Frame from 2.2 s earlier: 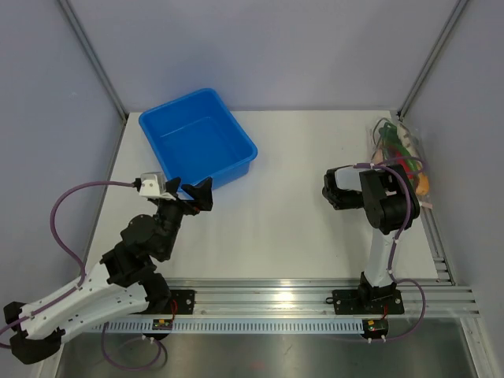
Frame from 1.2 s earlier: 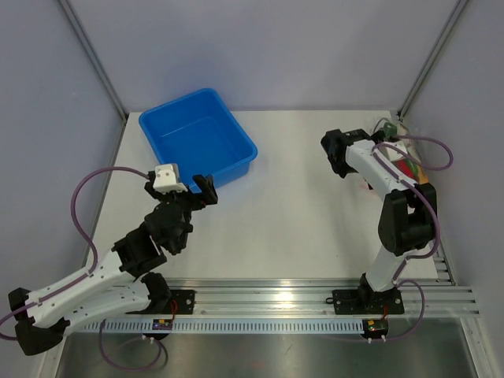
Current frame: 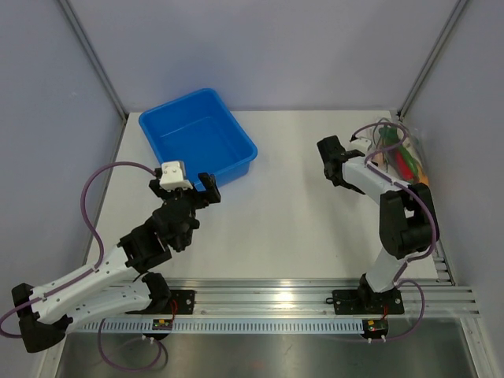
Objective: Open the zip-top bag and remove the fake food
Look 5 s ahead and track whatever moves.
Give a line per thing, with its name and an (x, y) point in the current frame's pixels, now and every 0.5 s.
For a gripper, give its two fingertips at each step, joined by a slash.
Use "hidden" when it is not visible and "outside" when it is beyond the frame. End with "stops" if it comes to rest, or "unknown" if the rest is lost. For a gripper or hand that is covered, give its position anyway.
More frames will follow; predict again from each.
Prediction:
clear zip-top bag of fake food: (398, 163) (398, 163) (398, 163) (398, 163) (398, 163) (398, 163) (398, 163) (398, 163) (398, 163) (380, 167) (346, 174)
robot's right gripper: (344, 179)/(367, 188) (354, 178)/(370, 185) (366, 182)/(366, 182) (338, 183)/(338, 183) (321, 173)/(335, 176) (347, 183)/(362, 184) (359, 179)/(372, 178) (362, 181)/(373, 180) (370, 181)/(371, 181) (357, 181)/(357, 181) (301, 183)/(301, 183)

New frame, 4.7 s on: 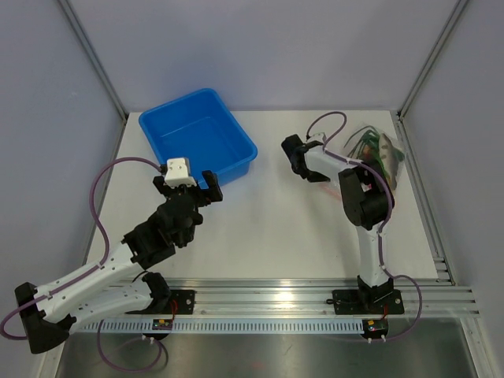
clear zip-top bag of fake food: (368, 169) (330, 178) (317, 180) (317, 180) (317, 180) (317, 180) (317, 179) stops
robot's left gripper: (183, 178)/(215, 174) (183, 178)/(214, 174) (188, 178)/(219, 176) (199, 175)/(230, 178) (201, 175)/(231, 178) (201, 175)/(232, 178) (201, 175)/(232, 178) (207, 174)/(237, 179) (253, 189)/(276, 211) (284, 208)/(296, 235) (294, 206)/(301, 232)
robot's right gripper: (330, 180)/(330, 180) (273, 184)/(285, 182) (291, 186)/(308, 187) (313, 186)/(330, 196) (336, 195)/(348, 206) (338, 209)/(348, 221) (335, 211)/(341, 219) (339, 211)/(339, 211) (339, 206)/(339, 206) (334, 204)/(334, 204) (328, 205)/(328, 205)

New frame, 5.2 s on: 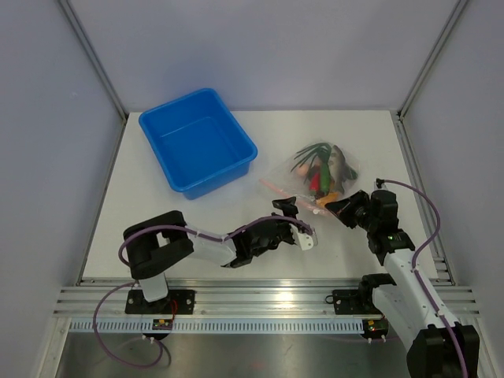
clear zip-top bag of fake food: (314, 177) (314, 178) (314, 178) (311, 179) (309, 180) (308, 180) (308, 180) (307, 181) stops
robot's left gripper: (296, 199)/(302, 221) (304, 201)/(306, 208) (306, 208)/(306, 208) (303, 204)/(303, 204) (298, 205)/(298, 205) (297, 205)/(297, 205) (298, 207)/(298, 207) (301, 211)/(301, 211) (305, 210)/(308, 229) (308, 216)/(309, 233) (308, 206)/(311, 218)
robot's right gripper: (327, 205)/(327, 205) (325, 204)/(325, 204) (324, 204)/(324, 204) (323, 200)/(329, 206) (320, 193)/(332, 206) (315, 201)/(322, 219) (317, 203)/(320, 224) (315, 203)/(316, 212) (314, 201)/(315, 207) stops

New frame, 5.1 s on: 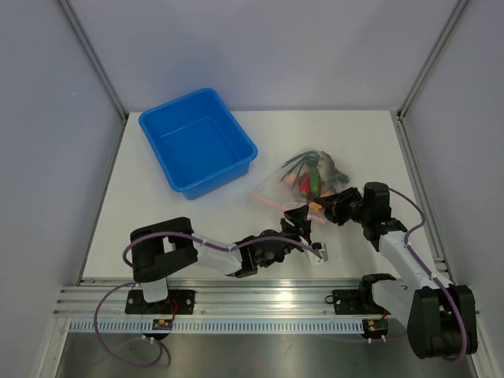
robot's left gripper: (309, 207)/(311, 217) (310, 217)/(311, 223) (310, 214)/(311, 222) (310, 213)/(311, 220) (309, 213)/(310, 217) (308, 211)/(308, 215) (298, 203)/(299, 207) (304, 213)/(305, 225) (307, 218)/(307, 229) (307, 212)/(308, 223) (308, 214)/(308, 221)

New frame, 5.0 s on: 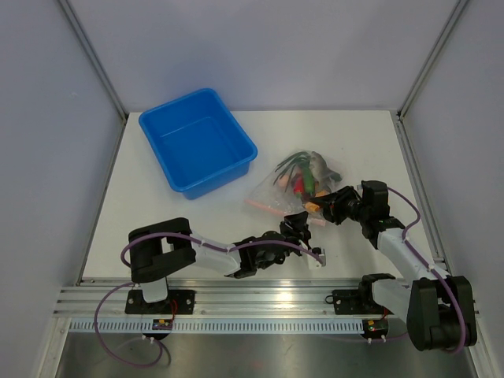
robot's left gripper: (308, 214)/(308, 221) (311, 213)/(311, 218) (311, 215)/(311, 217) (309, 213)/(309, 215) (302, 206)/(302, 207) (299, 204)/(299, 206) stops
robot's right gripper: (310, 200)/(311, 205) (310, 200)/(311, 205) (310, 200)/(311, 205) (309, 200)/(310, 206) (310, 200)/(311, 205) (311, 195)/(313, 207) (310, 199)/(311, 210) (300, 207)/(300, 210) (301, 208)/(301, 209) stops

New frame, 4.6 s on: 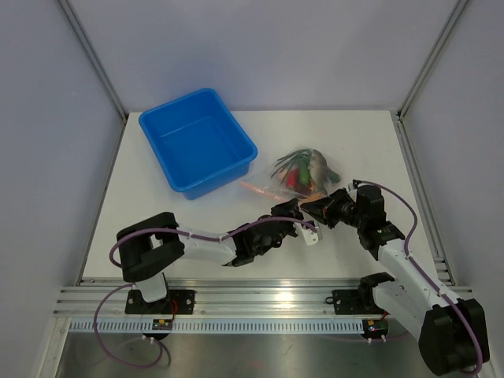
clear zip-top bag of fake food: (298, 176) (298, 177) (299, 177) (301, 175) (304, 174) (306, 173) stops
robot's left gripper: (297, 200)/(298, 202) (299, 201)/(300, 203) (298, 199)/(298, 201) (295, 196)/(295, 198) (289, 191)/(290, 193) (279, 183)/(280, 184) (265, 176)/(266, 177) (261, 177)/(262, 179) (254, 176)/(264, 188) (259, 172)/(276, 195) (279, 186)/(287, 211)
robot's right gripper: (302, 206)/(302, 207) (305, 207)/(305, 207) (309, 205)/(309, 205) (317, 201)/(317, 201) (323, 200)/(323, 200) (327, 198)/(327, 198) stops

